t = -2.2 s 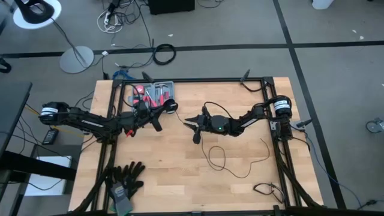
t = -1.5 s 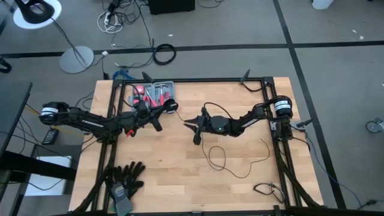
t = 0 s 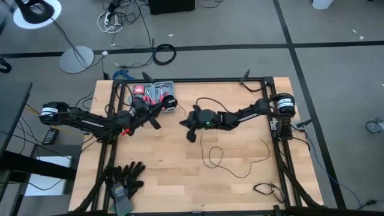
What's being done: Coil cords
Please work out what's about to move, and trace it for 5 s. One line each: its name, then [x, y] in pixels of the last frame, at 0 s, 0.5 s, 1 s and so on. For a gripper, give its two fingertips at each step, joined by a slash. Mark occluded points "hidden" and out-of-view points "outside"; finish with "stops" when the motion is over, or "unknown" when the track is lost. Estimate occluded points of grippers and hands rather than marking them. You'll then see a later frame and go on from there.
black cord spool: [170, 103] [168, 101] [166, 100] [164, 98] [165, 98] [165, 98] [165, 98] [170, 101] [175, 109] [178, 117] [179, 118]
robot's left gripper: [164, 103]/[164, 103] [161, 100]/[161, 100] [158, 100]/[158, 100] [159, 100]/[159, 100] [159, 99]/[159, 99] [159, 99]/[159, 99] [159, 99]/[159, 99] [165, 101]/[165, 101] [173, 111]/[173, 111] [174, 116]/[174, 116] [175, 117]/[175, 117]
robot's right gripper: [180, 123]/[180, 123] [190, 116]/[190, 116] [187, 117]/[187, 116] [178, 114]/[180, 109] [177, 111]/[179, 106] [176, 110]/[177, 108] [176, 113]/[176, 113] [169, 119]/[169, 119] [171, 120]/[171, 120] [182, 117]/[182, 117] [187, 117]/[188, 116]

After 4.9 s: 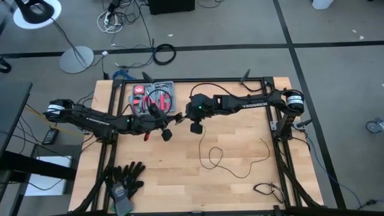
black cord spool: [179, 118] [179, 117] [175, 114] [175, 112] [176, 112] [176, 111] stops
robot's left gripper: [175, 118]/[175, 118] [174, 115]/[174, 115] [170, 113]/[170, 113] [170, 111]/[170, 111] [170, 111]/[170, 111] [171, 110]/[171, 110] [170, 111]/[170, 111] [170, 110]/[170, 110] [170, 110]/[170, 110] [171, 110]/[171, 110] [169, 107]/[169, 107]
robot's right gripper: [186, 116]/[186, 116] [193, 118]/[193, 117] [206, 121]/[206, 120] [194, 120]/[194, 119] [189, 116]/[191, 111] [191, 116]/[193, 113] [192, 114]/[193, 112] [192, 116]/[193, 114] [192, 115]/[192, 114] [191, 117]/[191, 117] [180, 118]/[180, 117]

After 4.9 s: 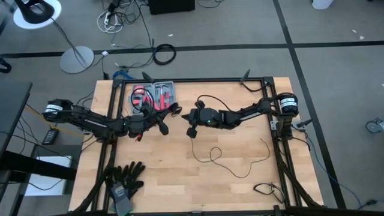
black cord spool: [175, 109] [173, 106] [175, 110] [177, 113] [176, 116] [175, 121] [173, 124] [176, 122] [176, 121] [178, 122] [180, 123]
robot's left gripper: [170, 109]/[170, 109] [167, 106]/[167, 106] [172, 108]/[172, 108] [173, 113]/[173, 113] [173, 115]/[173, 115] [173, 120]/[173, 120] [171, 121]/[171, 121] [173, 119]/[173, 119] [173, 117]/[173, 117] [175, 119]/[175, 119] [177, 120]/[177, 120]
robot's right gripper: [182, 117]/[182, 117] [177, 121]/[177, 121] [174, 128]/[174, 128] [173, 122]/[173, 122] [176, 118]/[176, 118] [178, 118]/[178, 117] [182, 121]/[182, 120] [189, 125]/[189, 124] [191, 133]/[191, 132] [188, 130]/[188, 129] [189, 128]/[189, 128]

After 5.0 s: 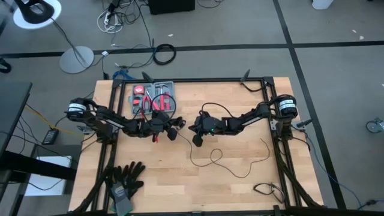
robot's right gripper: [189, 128]/[189, 128] [188, 132]/[188, 132] [186, 136]/[187, 133] [185, 139]/[186, 134] [186, 139]/[187, 138] [179, 135]/[179, 135] [186, 117]/[186, 117] [193, 112]/[193, 112] [199, 121]/[199, 121] [195, 131]/[195, 130] [192, 134]/[192, 130]

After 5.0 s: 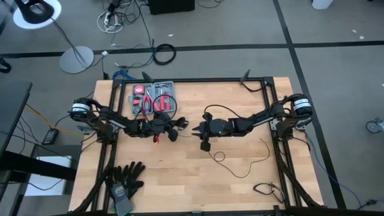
robot's right gripper: [192, 134]/[192, 130] [192, 140]/[192, 136] [189, 144]/[188, 140] [184, 145]/[184, 141] [185, 142]/[185, 142] [190, 128]/[190, 128] [202, 125]/[202, 125] [197, 135]/[197, 135] [190, 141]/[190, 141] [191, 135]/[191, 135] [190, 135]/[192, 133]

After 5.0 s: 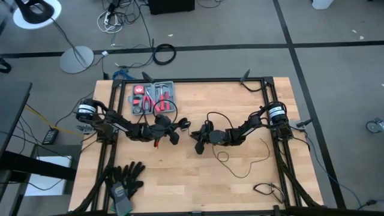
robot's left gripper: [180, 124]/[180, 124] [180, 124]/[180, 124] [181, 125]/[181, 125] [182, 126]/[182, 126] [181, 127]/[181, 127] [182, 126]/[182, 126] [182, 127]/[182, 127] [182, 126]/[182, 127] [182, 127]/[183, 129] stops
robot's right gripper: [190, 135]/[192, 133] [196, 127]/[198, 125] [202, 123]/[202, 120] [198, 125]/[198, 122] [193, 126]/[194, 123] [193, 128]/[193, 125] [192, 129]/[192, 127] stops

